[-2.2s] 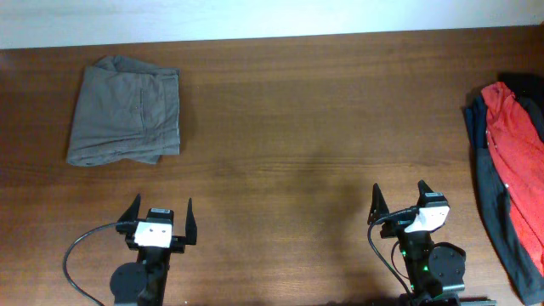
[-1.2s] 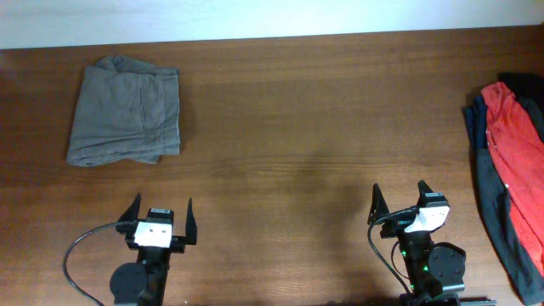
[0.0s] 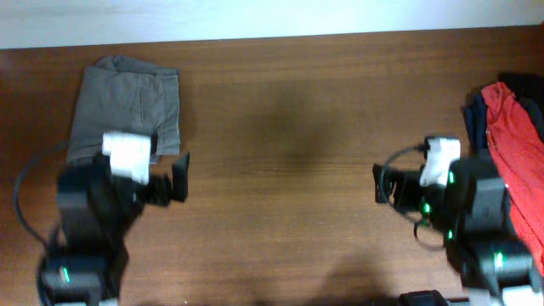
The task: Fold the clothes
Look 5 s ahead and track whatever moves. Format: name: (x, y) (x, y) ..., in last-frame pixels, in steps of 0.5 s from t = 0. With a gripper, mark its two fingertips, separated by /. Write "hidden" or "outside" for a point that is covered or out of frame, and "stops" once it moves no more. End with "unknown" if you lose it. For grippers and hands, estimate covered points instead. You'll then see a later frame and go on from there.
red printed t-shirt: (522, 170) (522, 170) (522, 170) (522, 170) (503, 167) (445, 185) (387, 202) (371, 206) (371, 206) (366, 208) (350, 212)
robot's left gripper: (135, 146)/(186, 155) (161, 127)/(204, 135) (163, 126)/(206, 135) (163, 127)/(206, 135) (164, 130)/(206, 139) (138, 127)/(189, 137) (106, 142)/(165, 150) (184, 145)/(218, 152) (214, 161)/(233, 164) (207, 183)/(207, 183) (158, 173)/(158, 173)
robot's right gripper: (376, 167)/(420, 167) (424, 116)/(463, 138) (502, 92)/(526, 118) (504, 119)/(507, 122) (484, 62)/(484, 62) (322, 89)/(322, 89) (247, 140)/(268, 133) (351, 113)/(380, 119) (358, 128)/(388, 134) (359, 131)/(390, 137) (359, 134)/(392, 140)

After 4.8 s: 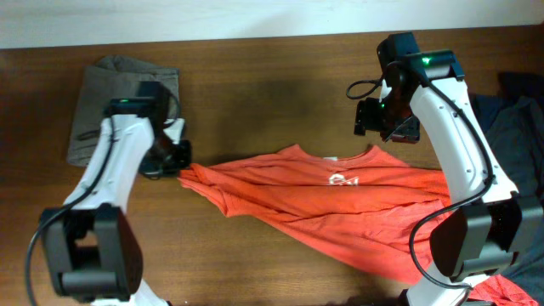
red printed t-shirt: (359, 212) (337, 212) (337, 212) (337, 212) (336, 211) (332, 201) (326, 192) (321, 187) (321, 187) (321, 187) (300, 169)
robot's left gripper: (181, 176)/(181, 176) (149, 174)/(149, 174) (150, 174)/(150, 174) (150, 174)/(150, 174) (150, 174)/(150, 174) (151, 173)/(151, 173) (152, 172)/(152, 172) (144, 175)/(159, 170) (244, 119)/(247, 120) (304, 110)/(304, 110) (278, 104)/(278, 104)
robot's right gripper: (359, 133)/(391, 139) (358, 149)/(391, 154) (344, 155)/(371, 159) (344, 156)/(345, 156) (331, 150)/(356, 150) (338, 149)/(338, 149) (311, 11)/(316, 10) (314, 100)/(325, 102) (330, 106)/(342, 106) (374, 108)/(386, 110) (376, 118)/(388, 119)

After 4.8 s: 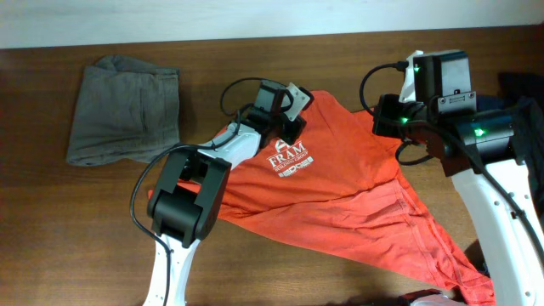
red printed t-shirt: (321, 187) (267, 141) stops
robot's left gripper: (302, 119)/(302, 119) (209, 86)/(209, 86) (207, 74)/(217, 75) (177, 69)/(200, 72) (159, 88)/(182, 90) (148, 97)/(174, 96) (126, 106)/(160, 106) (146, 161)/(177, 159) (164, 196)/(192, 193) (201, 206)/(201, 206) (215, 219)/(215, 219)
robot's right gripper: (374, 111)/(386, 113) (370, 119)/(389, 122) (324, 99)/(343, 100) (287, 119)/(306, 119) (321, 129)/(327, 129) (318, 117)/(336, 118) (319, 135)/(320, 135) (360, 140)/(360, 140) (383, 173)/(383, 173) stops

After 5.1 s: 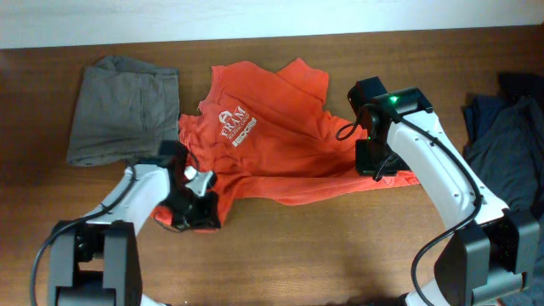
robot's left gripper: (219, 226)/(219, 226) (230, 242)/(238, 242) (156, 202)/(181, 196) (171, 187)/(177, 185) (165, 192)/(165, 192) (157, 189)/(157, 189) (157, 189)/(157, 189) (162, 175)/(162, 175) (157, 167)/(157, 167) (155, 176)/(155, 176) (155, 177)/(155, 177)
robot's right gripper: (381, 172)/(382, 172) (382, 172)/(382, 172) (382, 172)/(382, 172) (382, 172)/(382, 172) (395, 169)/(398, 170) (386, 192)/(402, 195) (382, 208)/(388, 210) (404, 159)/(405, 159) (406, 164)/(408, 165) (400, 166)/(401, 166) (385, 199)/(394, 203)

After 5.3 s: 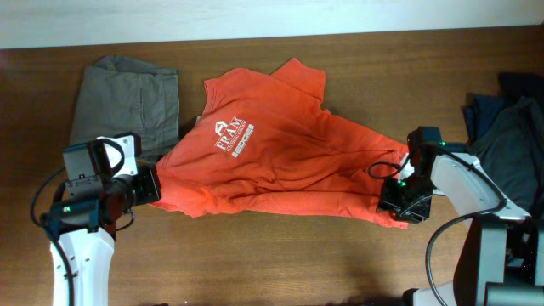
red printed t-shirt: (277, 153) (277, 153) (277, 153) (277, 153) (276, 152) (273, 147) (270, 151) (272, 152) (272, 152) (271, 145) (270, 137)
robot's left gripper: (155, 177)/(155, 177) (155, 177)/(155, 177) (155, 177)/(155, 177) (155, 177)/(155, 177) (155, 177)/(155, 177) (153, 170)/(153, 170) (149, 171)/(149, 171) (154, 167)/(154, 167) (152, 166)/(152, 166) (152, 166)/(152, 166) (138, 133)/(138, 133)
robot's right gripper: (377, 211)/(395, 218) (384, 219)/(384, 219) (384, 190)/(397, 194) (369, 219)/(383, 228) (377, 226)/(378, 226) (408, 171)/(408, 171) (409, 194)/(409, 194) (384, 189)/(389, 191) (379, 203)/(397, 210) (392, 207)/(393, 207) (433, 158)/(434, 158)

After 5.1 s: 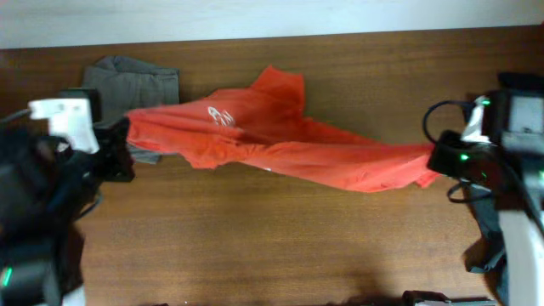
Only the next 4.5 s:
red printed t-shirt: (270, 136) (236, 203) (272, 185) (304, 163) (304, 166) (304, 166) (304, 166) (305, 165) (306, 164) (308, 160)
robot's left gripper: (125, 121)/(125, 121) (60, 144)/(60, 144) (78, 71)/(78, 71) (189, 23)/(207, 27) (136, 29)/(179, 36) (123, 120)/(173, 122) (167, 197)/(200, 192) (189, 210)/(191, 210) stops
robot's right gripper: (443, 151)/(443, 151) (535, 136)/(536, 136) (505, 103)/(506, 103) (418, 37)/(438, 44) (466, 63)/(503, 78) (448, 116)/(487, 135) (409, 153)/(431, 165) (407, 161)/(424, 168) (441, 144)/(442, 144) (465, 122)/(467, 122)

